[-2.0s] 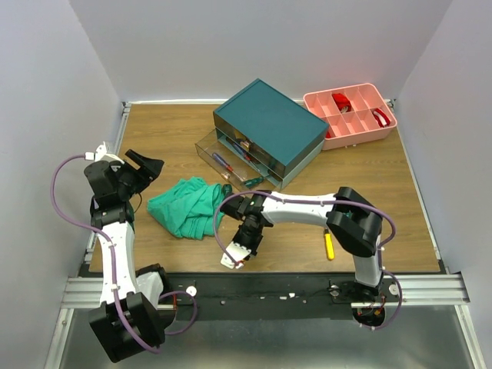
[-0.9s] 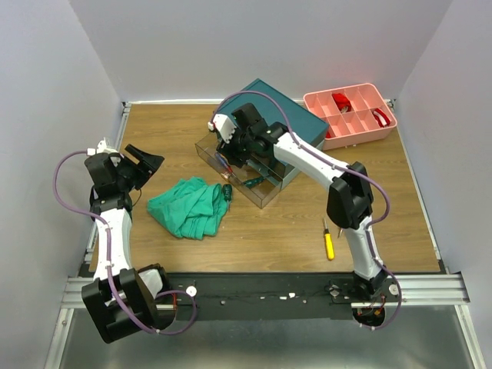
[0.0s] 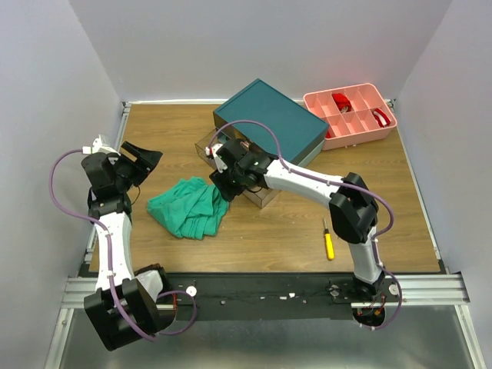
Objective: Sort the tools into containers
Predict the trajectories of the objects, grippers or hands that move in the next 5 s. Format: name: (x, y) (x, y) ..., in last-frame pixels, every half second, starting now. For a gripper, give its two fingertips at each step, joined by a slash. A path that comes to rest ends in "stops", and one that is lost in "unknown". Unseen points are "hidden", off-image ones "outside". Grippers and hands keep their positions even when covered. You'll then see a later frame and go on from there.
green-handled screwdriver: hidden hidden (226, 190) (233, 185) (250, 183) (257, 181) stops
yellow-handled screwdriver: (328, 239) (328, 239) (328, 239) (328, 239) (328, 239) (328, 239) (328, 239) (328, 239) hidden hidden (238, 160)
robot's left gripper: (148, 164)/(160, 152) (149, 170)/(160, 159) stops
robot's right gripper: (223, 197)/(234, 188) (226, 202)/(236, 195) (232, 199)/(232, 198) (234, 183)/(234, 183) (244, 174)/(247, 172) (294, 194)/(303, 182) (334, 232)/(332, 217) (336, 246)/(326, 232) (324, 248)/(319, 244) (268, 190)/(267, 189) (236, 164)/(239, 156)

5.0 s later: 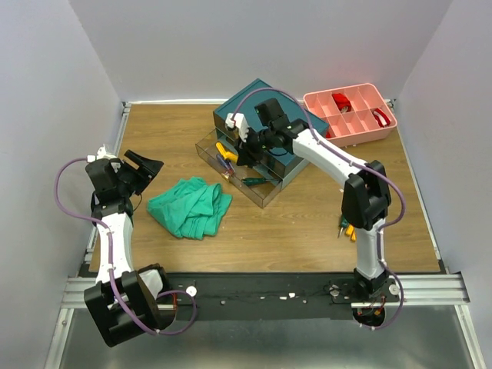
green-handled screwdriver: (257, 181) (260, 181) (260, 181) (260, 181) (260, 181) (260, 181) (260, 181) (258, 178) (262, 171) stops
stubby green screwdriver: (344, 223) (344, 223) (344, 223) (344, 223) (338, 218) (305, 191) (262, 176) (255, 188) stops
robot's right gripper: (236, 164)/(239, 156) (268, 171)/(276, 158) (335, 199)/(353, 200) (338, 207)/(354, 211) (339, 215)/(349, 218) (302, 182)/(308, 182) (254, 163)/(260, 159) (255, 172)/(265, 163) (323, 220)/(324, 204) (341, 243)/(336, 231) (350, 236)/(344, 224)

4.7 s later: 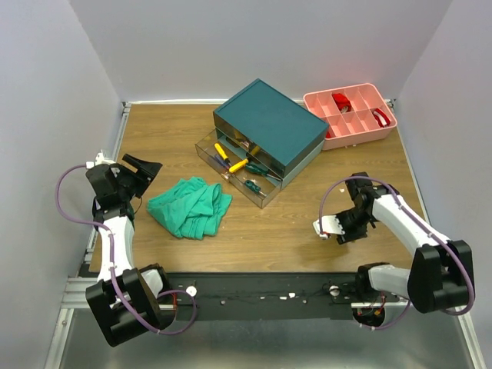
orange-handled screwdriver: hidden hidden hidden (267, 177) (251, 177) (253, 173) stops
orange-handled screwdriver: hidden hidden (361, 225) (361, 225) (361, 225) (361, 225) hidden (363, 225) (340, 199) (280, 173) (248, 182)
robot's left gripper: (150, 176)/(159, 164) (150, 177)/(159, 164) (151, 178)/(160, 165) (151, 179)/(160, 166) (151, 179)/(160, 166) (151, 178)/(160, 165) (151, 178)/(160, 165) (150, 178)/(160, 165) (152, 180)/(161, 167) (155, 184)/(163, 171) (181, 176)/(193, 167)
robot's right gripper: (348, 239)/(342, 227) (348, 228)/(344, 221) (311, 207)/(310, 207) (249, 162)/(249, 162) (242, 162)/(245, 150) (321, 208)/(323, 193) (349, 241)/(348, 226) (349, 232)/(348, 224) (336, 198)/(336, 197) (255, 169)/(255, 169) (242, 143)/(249, 132)

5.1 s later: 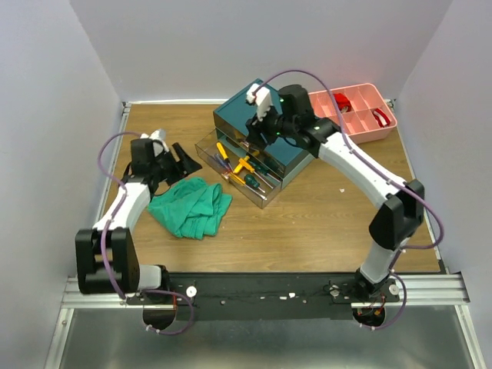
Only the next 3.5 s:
orange-handled screwdriver: (245, 185) (246, 186) (253, 179) (259, 175) hidden hidden hidden hidden
clear plastic drawer: (239, 168) (239, 168) (245, 163) (251, 159) (254, 157) stops
robot's left gripper: (187, 173)/(200, 166) (220, 170)/(225, 171) (238, 183)/(238, 183) (253, 165)/(256, 166) (255, 161)/(260, 162) (256, 163)/(261, 164) (239, 162)/(252, 173) (209, 103)/(231, 112)
robot's right gripper: (248, 138)/(257, 125) (292, 108)/(292, 108) (290, 112)/(290, 112) (289, 113)/(289, 113) (290, 114)/(290, 114) (293, 117)/(293, 117) (291, 122)/(309, 111) (306, 119)/(331, 110)

